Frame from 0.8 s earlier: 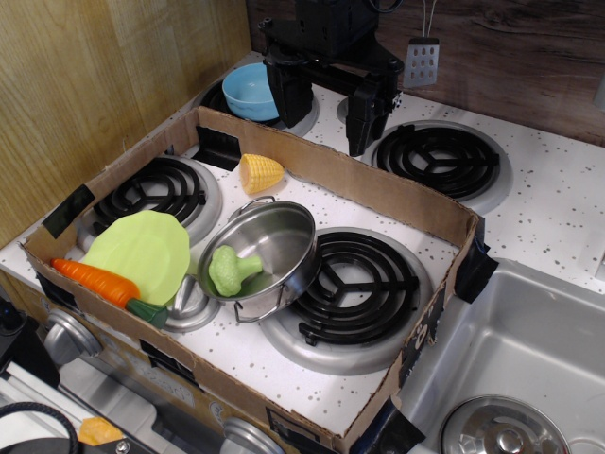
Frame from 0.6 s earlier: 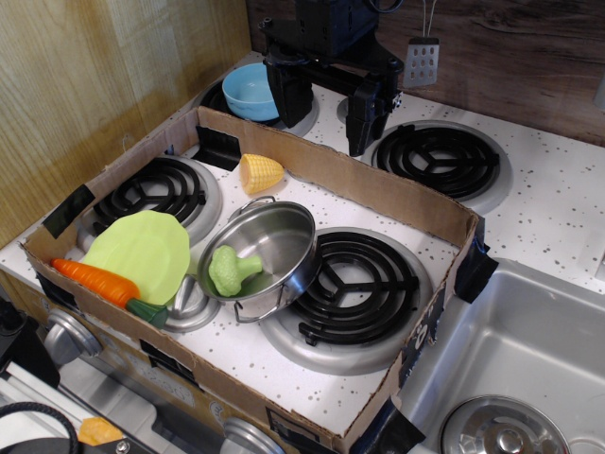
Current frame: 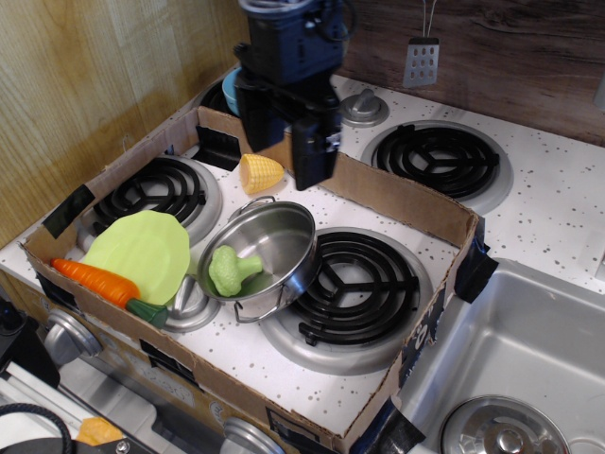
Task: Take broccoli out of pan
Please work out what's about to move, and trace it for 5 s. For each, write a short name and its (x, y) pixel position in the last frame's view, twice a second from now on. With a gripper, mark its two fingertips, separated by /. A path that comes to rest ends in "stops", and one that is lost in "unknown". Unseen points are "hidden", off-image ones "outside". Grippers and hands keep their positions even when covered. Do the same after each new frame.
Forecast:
green toy broccoli: (233, 270) (233, 270) (233, 270) (233, 270) (233, 270) (231, 272) (231, 273) (234, 230) (218, 163) (205, 143) (215, 151)
black robot gripper: (261, 149)/(308, 187) (244, 173)/(266, 229) (227, 191)/(231, 257) (239, 203)/(241, 268) (251, 220)/(252, 285) (243, 244)/(240, 298) (235, 262)/(232, 305) (237, 222)/(236, 259) (221, 155)/(218, 189) (205, 125)/(197, 162) (212, 116)/(197, 158)

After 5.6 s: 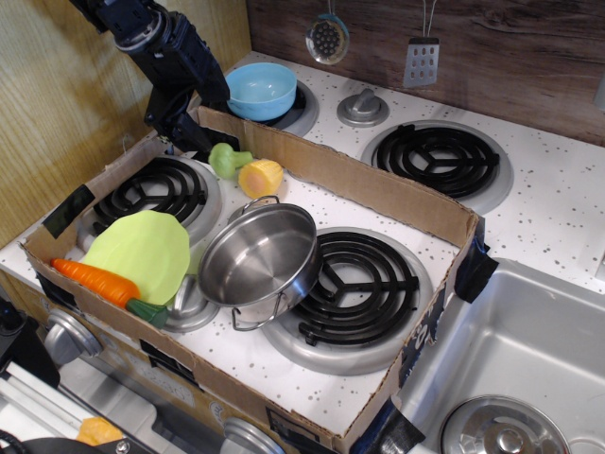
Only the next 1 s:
green toy broccoli: (228, 161) (235, 167) (242, 173)
yellow toy corn: (261, 179) (271, 178) (281, 178)
black robot gripper: (220, 105)/(198, 152) (221, 88)/(199, 136) (222, 71)/(200, 119)

